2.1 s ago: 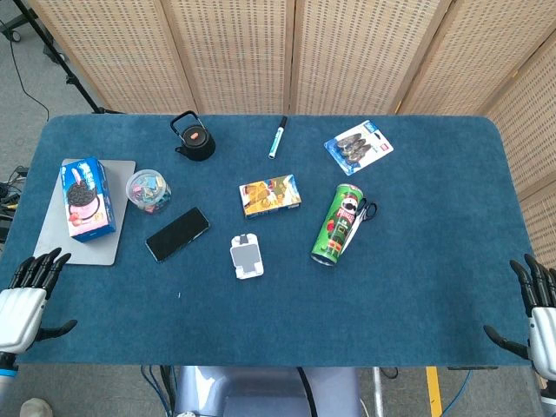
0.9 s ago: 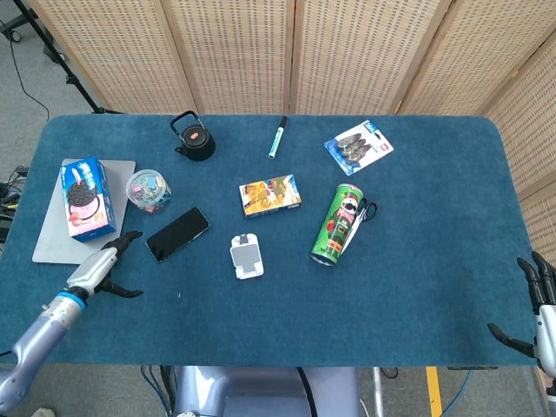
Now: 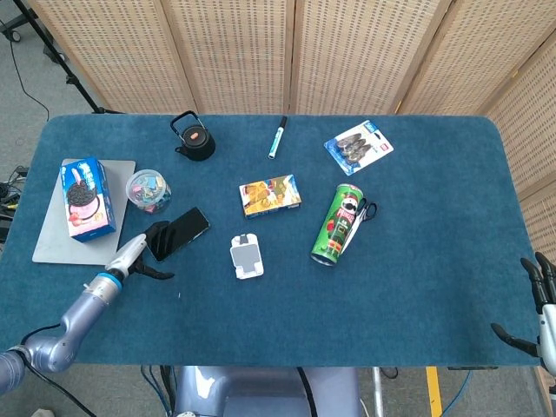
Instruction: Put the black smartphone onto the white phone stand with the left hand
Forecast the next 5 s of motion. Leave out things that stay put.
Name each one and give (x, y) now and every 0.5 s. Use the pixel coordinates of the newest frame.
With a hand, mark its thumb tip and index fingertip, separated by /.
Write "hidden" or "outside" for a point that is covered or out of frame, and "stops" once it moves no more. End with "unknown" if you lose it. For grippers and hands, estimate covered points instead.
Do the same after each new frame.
black smartphone: (177, 235) (187, 237) (198, 243) (207, 247) (207, 247) (207, 247) (207, 247) (207, 247) (206, 247) (203, 249) (195, 242)
left robot hand: (174, 275)/(169, 223) (183, 287)/(179, 234) (193, 303)/(191, 248) (199, 313)/(204, 258) (182, 285)/(195, 233) (193, 233)/(208, 214) (199, 244)/(218, 227) (196, 249)/(229, 236) (193, 250)/(229, 241) (189, 250)/(219, 243) (181, 243)/(210, 235)
right robot hand: (491, 324)/(521, 259) (494, 324)/(524, 259) (496, 325)/(526, 260) (495, 325)/(525, 259) (495, 323)/(526, 258) (493, 316)/(523, 252) (498, 315)/(531, 251) (499, 316)/(532, 251) (499, 316)/(532, 252) (497, 317)/(528, 253) (494, 318)/(525, 254)

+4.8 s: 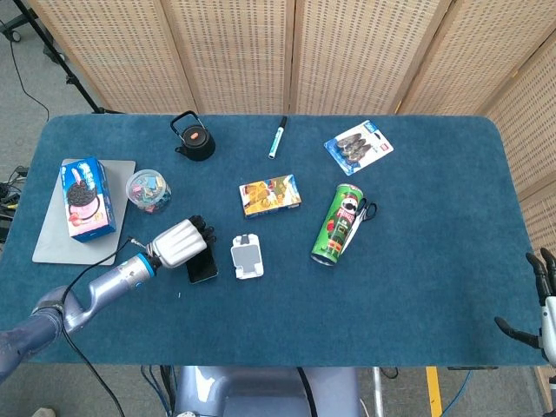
black smartphone: (197, 250) (191, 230) (205, 216) (234, 225) (246, 232) (245, 237) (244, 242) (247, 246) (247, 247) (249, 249) (251, 251)
left robot hand: (183, 250)/(212, 241) (177, 233)/(207, 228) (190, 222)/(203, 191) (218, 232)/(232, 200) (228, 235)/(247, 211) (226, 240)/(247, 218) (225, 243)/(247, 224) (228, 246)/(251, 231) (229, 247)/(250, 232) (231, 247)/(252, 233) (232, 250)/(254, 236)

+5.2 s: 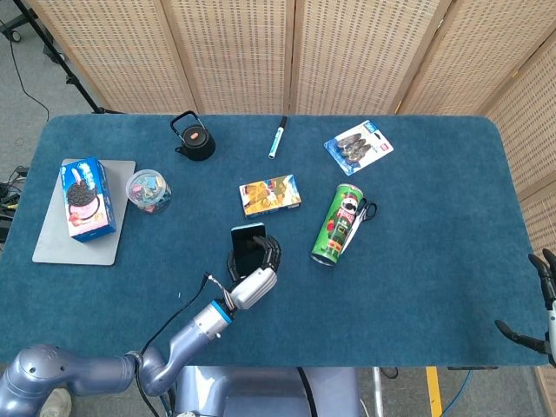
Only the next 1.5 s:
left robot hand: (232, 251)/(254, 237) (234, 251)/(253, 235) (229, 247)/(245, 227) (207, 229)/(215, 205)
right robot hand: (495, 321)/(529, 255) (494, 322)/(527, 256) (492, 323)/(523, 257) (488, 324)/(518, 258)

